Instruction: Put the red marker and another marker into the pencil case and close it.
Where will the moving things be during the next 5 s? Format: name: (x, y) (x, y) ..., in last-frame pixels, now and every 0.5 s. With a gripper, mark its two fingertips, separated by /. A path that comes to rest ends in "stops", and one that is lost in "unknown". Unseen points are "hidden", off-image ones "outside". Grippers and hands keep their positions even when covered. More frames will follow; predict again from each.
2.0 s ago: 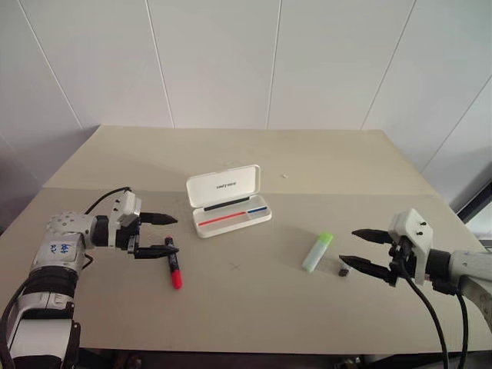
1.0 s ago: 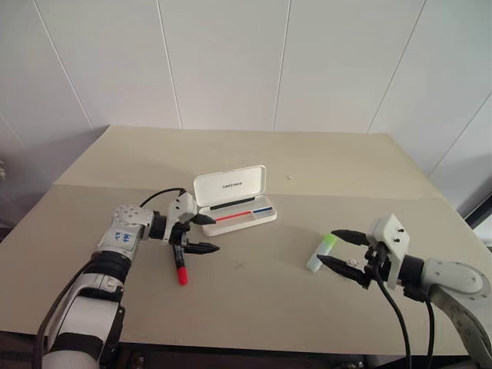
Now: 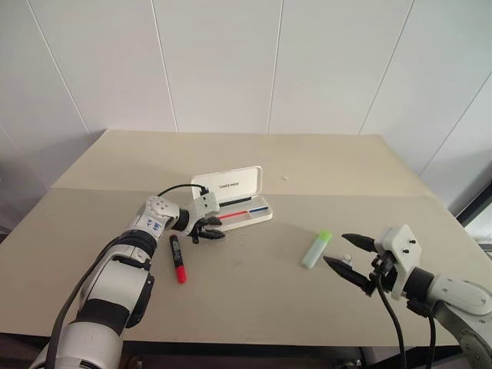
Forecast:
white pencil case: (231, 201) (232, 199) (236, 193) (243, 226) (244, 238) stops
left gripper: (223, 224)/(225, 235) (222, 224)/(224, 230) (221, 224)/(224, 230) (221, 257)/(224, 264) (228, 264)/(228, 278) (231, 253)/(228, 285) (215, 248)/(221, 277) (184, 245)/(206, 262) (156, 242)/(190, 249) (158, 242)/(186, 247) (159, 242)/(183, 244)
right gripper: (341, 235)/(323, 256) (338, 231)/(321, 253) (336, 228)/(319, 251) (350, 245)/(337, 271) (353, 245)/(339, 270) (354, 246)/(339, 271) (343, 242)/(331, 267) (325, 234)/(318, 261) (310, 231)/(308, 258) (312, 231)/(309, 257) (314, 230)/(310, 256)

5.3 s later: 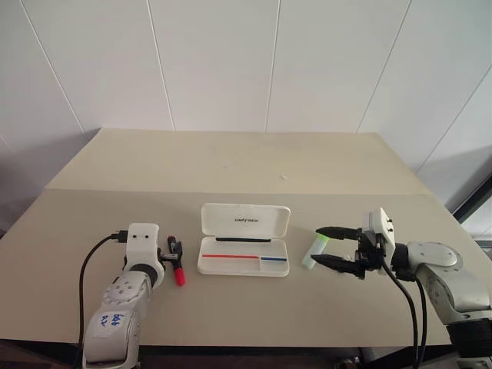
red and black marker: (176, 261) (165, 257) (151, 252) (186, 238) (225, 240) (239, 248) (241, 250) (241, 250) (241, 250) (234, 251) (234, 251)
left gripper: (160, 242)/(181, 242) (162, 237)/(175, 239) (159, 231)/(167, 235) (206, 226)/(209, 235) (244, 232)/(247, 242) (260, 234)/(262, 249) (262, 229)/(264, 261) (253, 224)/(257, 261) (218, 236)/(211, 278) (199, 231)/(193, 272) (192, 232)/(188, 273)
right gripper: (315, 230)/(311, 256) (316, 229)/(310, 255) (317, 228)/(311, 254) (320, 231)/(312, 257) (323, 235)/(314, 261) (326, 238)/(316, 263) (324, 233)/(310, 256) (324, 242)/(303, 255) (332, 234)/(305, 241) (337, 234)/(310, 244) (333, 233)/(304, 237)

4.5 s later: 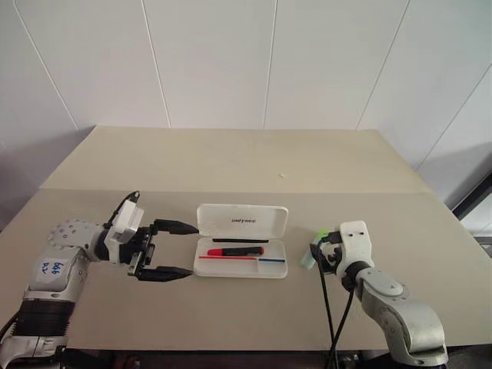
green-capped highlighter: (317, 251) (317, 251) (317, 251) (317, 251) (317, 251) (323, 246) (326, 235) (316, 209) (289, 246) (249, 254) (234, 257)
left gripper: (199, 231)/(193, 272) (192, 232)/(188, 273) (193, 232)/(189, 273) (194, 228)/(190, 270) (194, 229)/(190, 270) (193, 228)/(189, 269) (193, 227)/(189, 269) (196, 229)/(192, 270) (191, 236)/(187, 277) (179, 243)/(176, 283) (175, 242)/(173, 282)
right gripper: (337, 234)/(310, 244) (333, 233)/(304, 237) (334, 236)/(308, 238) (329, 241)/(308, 241) (324, 244)/(307, 242) (329, 237)/(311, 239) (331, 226)/(313, 229) (316, 197)/(302, 204) (281, 233)/(276, 248) (240, 243)/(237, 259) (224, 247)/(222, 262)

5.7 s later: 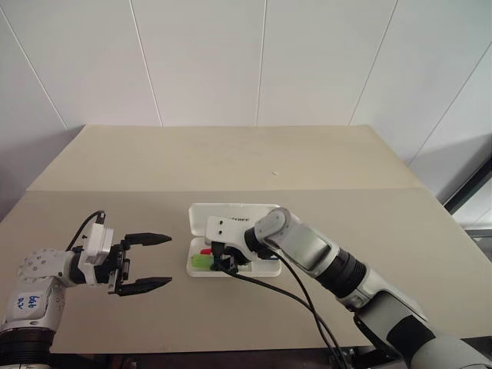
small black and white eraser: hidden hidden (341, 265) (341, 265) (341, 265) (339, 261) (338, 257) (329, 244) (278, 245) (268, 261) (271, 264)
left gripper: (172, 238)/(172, 278) (172, 237)/(173, 276) (178, 233)/(178, 272) (189, 229)/(189, 267) (199, 224)/(199, 260) (198, 224)/(198, 260) (197, 224)/(198, 260) (198, 224)/(198, 261) (198, 230)/(197, 267) (193, 234)/(191, 273) (190, 235)/(189, 274)
right gripper: (212, 254)/(210, 268) (209, 246)/(204, 271) (264, 250)/(258, 277) (318, 248)/(302, 264) (355, 245)/(329, 251) (349, 250)/(326, 255) (343, 248)/(326, 253) (331, 239)/(318, 245) (281, 239)/(272, 248) (261, 254)/(258, 266) (263, 251)/(261, 271)

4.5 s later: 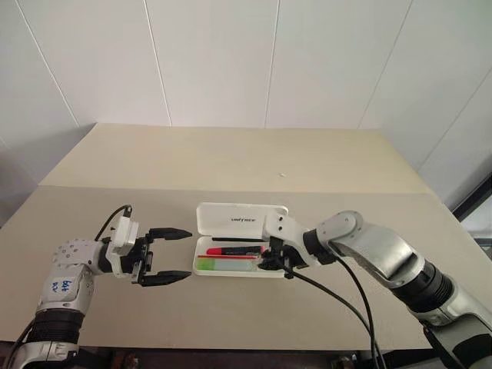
white pencil case: (241, 240) (241, 240) (241, 240) (241, 240) (241, 240) (242, 241) (245, 248) (246, 253) (245, 255) stops
left gripper: (193, 234)/(191, 273) (190, 235)/(189, 274) (191, 218)/(192, 254) (192, 196)/(197, 229) (198, 185)/(201, 199) (203, 196)/(204, 199) (216, 215)/(216, 218) (226, 231)/(226, 234) (228, 241)/(228, 245) (228, 247)/(227, 250) (226, 227)/(226, 230)
right gripper: (261, 254)/(258, 266) (263, 251)/(261, 271) (274, 234)/(268, 262) (289, 216)/(279, 244) (300, 207)/(288, 234) (311, 211)/(298, 237) (326, 215)/(316, 241) (343, 207)/(341, 236) stops

